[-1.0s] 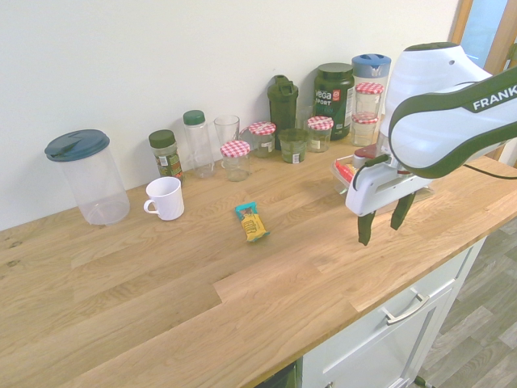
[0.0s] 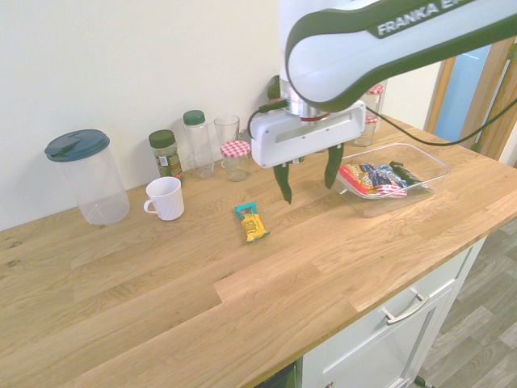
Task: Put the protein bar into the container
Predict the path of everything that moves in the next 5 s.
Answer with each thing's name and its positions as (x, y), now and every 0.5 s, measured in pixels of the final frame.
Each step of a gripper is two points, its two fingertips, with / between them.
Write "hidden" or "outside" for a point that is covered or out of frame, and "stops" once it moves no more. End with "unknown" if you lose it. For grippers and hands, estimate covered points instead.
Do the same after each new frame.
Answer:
yellow and teal protein bar: (251, 222) (251, 222) (251, 222) (251, 222) (251, 222) (251, 222) (251, 222) (257, 217) (281, 186) (365, 163) (409, 158)
robot gripper: (289, 204)/(329, 188) (268, 208)/(307, 195) (247, 212)/(284, 202) (230, 217)/(267, 209) (231, 223)/(267, 216) (232, 226)/(264, 220) (235, 226)/(261, 221) (246, 219)/(261, 214) (270, 188)/(286, 184) (352, 164)/(367, 159) (395, 160)/(410, 155)

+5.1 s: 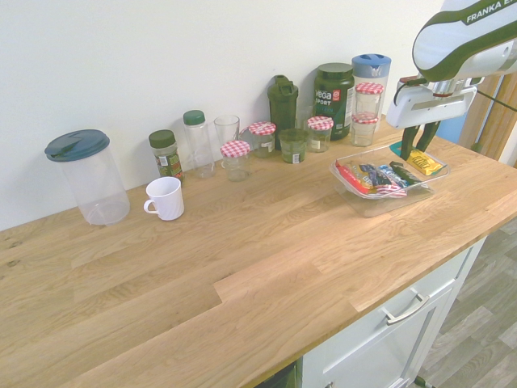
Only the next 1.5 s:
yellow and teal protein bar: (417, 158) (411, 158) (408, 165) (408, 169)
robot gripper: (403, 160)/(418, 155) (399, 159)/(413, 155) (397, 167)/(410, 162) (397, 171)/(410, 167)

